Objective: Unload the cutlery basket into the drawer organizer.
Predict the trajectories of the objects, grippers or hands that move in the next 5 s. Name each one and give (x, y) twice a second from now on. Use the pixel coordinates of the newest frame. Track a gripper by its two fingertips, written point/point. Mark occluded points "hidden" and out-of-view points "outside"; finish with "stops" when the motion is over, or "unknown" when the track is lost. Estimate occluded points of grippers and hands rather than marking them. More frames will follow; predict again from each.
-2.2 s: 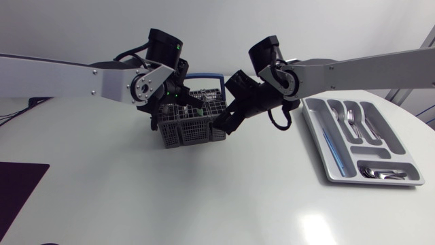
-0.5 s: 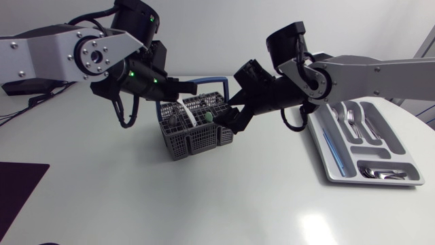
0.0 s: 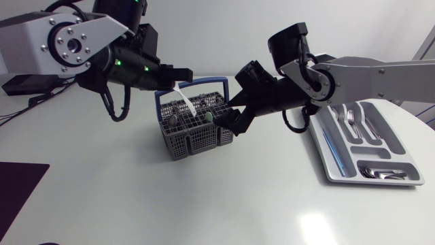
white plastic spoon: (184, 99) (191, 103) (205, 114) (213, 119) (217, 121) (220, 123) (222, 123) (248, 127) (288, 133) (327, 140) (364, 150)
robot's left gripper: (174, 88)/(175, 88) (181, 93)/(182, 93) (195, 104)/(195, 104) (203, 107)/(204, 107) (207, 112)/(207, 112) (207, 112)/(207, 112) (206, 99)/(207, 99) (182, 95)/(183, 95) (172, 111)/(173, 111) (155, 122)/(188, 116) (160, 122)/(194, 116)
robot's right gripper: (212, 124)/(228, 105) (211, 119)/(227, 97) (211, 129)/(226, 107) (210, 131)/(224, 109) (206, 124)/(217, 108) (209, 121)/(211, 118) (212, 122)/(212, 122) (241, 126)/(241, 126) (283, 134)/(283, 134) (316, 140)/(316, 140) (356, 149)/(356, 149)

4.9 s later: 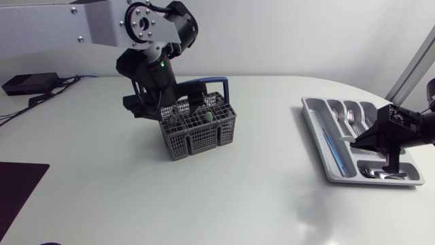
white plastic spoon: (360, 145) (384, 168) (385, 177) stops
robot's left gripper: (158, 122)/(191, 116) (164, 122)/(198, 116) (167, 121)/(201, 115) (171, 113)/(205, 105) (176, 111)/(209, 102) (176, 116)/(209, 107) (170, 117)/(203, 109) (165, 116)/(199, 110) (152, 122)/(185, 120) (147, 124)/(180, 122) (146, 129)/(178, 127)
robot's right gripper: (349, 147)/(349, 147) (376, 168)/(376, 168) (382, 179)/(383, 160) (365, 155)/(371, 130) (308, 143)/(317, 120) (258, 125)/(271, 108) (229, 116)/(244, 104) (223, 106)/(239, 97) (210, 108)/(228, 96) (204, 116)/(220, 104) (204, 121)/(214, 113)

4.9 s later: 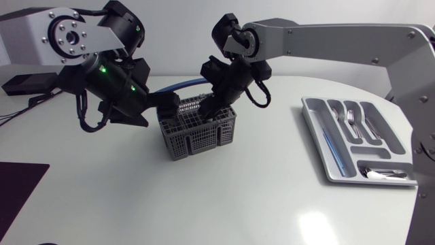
green plastic spoon: (209, 126) (209, 126) (209, 126) (208, 117) (217, 108) (258, 107) (329, 126) (375, 150) (379, 163) (380, 168) (378, 169)
robot's left gripper: (146, 129)/(178, 127) (146, 130)/(178, 129) (146, 130)/(178, 129) (145, 128)/(177, 128) (144, 129)/(176, 129) (146, 129)/(178, 128) (150, 130)/(182, 129) (154, 128)/(187, 126) (154, 128)/(187, 125) (154, 130)/(187, 127) (156, 132)/(189, 128)
robot's right gripper: (204, 120)/(216, 111) (206, 120)/(209, 118) (206, 121)/(206, 121) (205, 110)/(205, 110) (211, 99)/(212, 99) (254, 92)/(255, 92) (335, 115)/(335, 115) (388, 141)/(389, 141) (389, 160)/(390, 159) (372, 167)/(398, 156) (376, 161)/(409, 147)

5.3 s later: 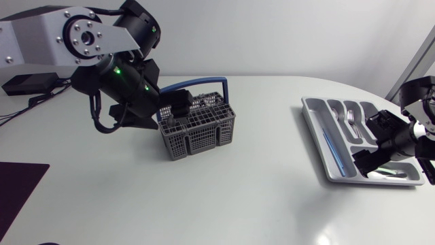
small metal spoon: (175, 129) (175, 129) (175, 129) (175, 129) (175, 129) (175, 129) (175, 129) (175, 129) (174, 129) (173, 127) (171, 116)
robot's left gripper: (156, 131)/(188, 127) (146, 134)/(178, 129) (132, 117)/(166, 117) (133, 126)/(161, 131) (128, 131)/(153, 134) (126, 134)/(150, 139) (120, 135)/(143, 140) (120, 137)/(142, 143) (121, 143)/(144, 148) stops
robot's right gripper: (358, 165)/(388, 152) (304, 130)/(328, 116) (252, 114)/(273, 102) (211, 113)/(233, 101) (188, 119)/(209, 107) (169, 118)/(188, 108) (167, 120)/(178, 115) (167, 123)/(172, 121) (168, 125)/(168, 125) (167, 124)/(167, 124) (167, 103)/(167, 103)

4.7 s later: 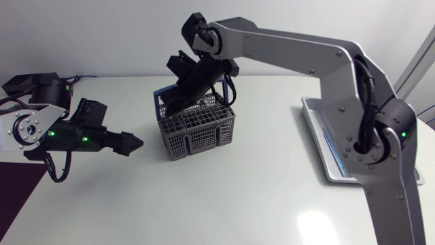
small metal spoon: (172, 124) (171, 111) (202, 93) (275, 98) (350, 126) (385, 152) (387, 170) stops
robot's left gripper: (123, 142)/(145, 148) (124, 140)/(147, 147) (124, 140)/(148, 147) (124, 141)/(149, 148) (126, 142)/(151, 150) (123, 142)/(149, 150) (122, 142)/(149, 150) (118, 143)/(146, 152) (108, 146)/(137, 156) (96, 148)/(128, 158) (85, 154)/(118, 164)
robot's right gripper: (167, 117)/(167, 117) (167, 98)/(167, 98) (201, 79)/(201, 79) (277, 91)/(277, 91) (342, 128)/(342, 128) (383, 151)/(383, 151) (386, 167)/(386, 167) (368, 169)/(395, 160) (352, 147)/(386, 135) (342, 143)/(378, 130) (341, 143)/(380, 129)

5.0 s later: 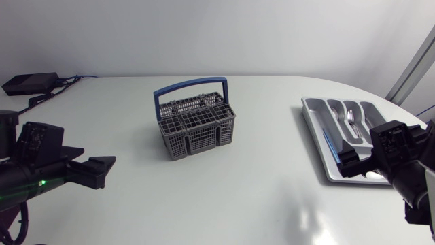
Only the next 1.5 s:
robot's left gripper: (85, 154)/(118, 164) (68, 153)/(104, 159) (61, 153)/(99, 157) (58, 153)/(95, 155)
robot's right gripper: (341, 143)/(380, 129) (349, 145)/(392, 134) (354, 150)/(401, 140) (360, 156)/(410, 146)

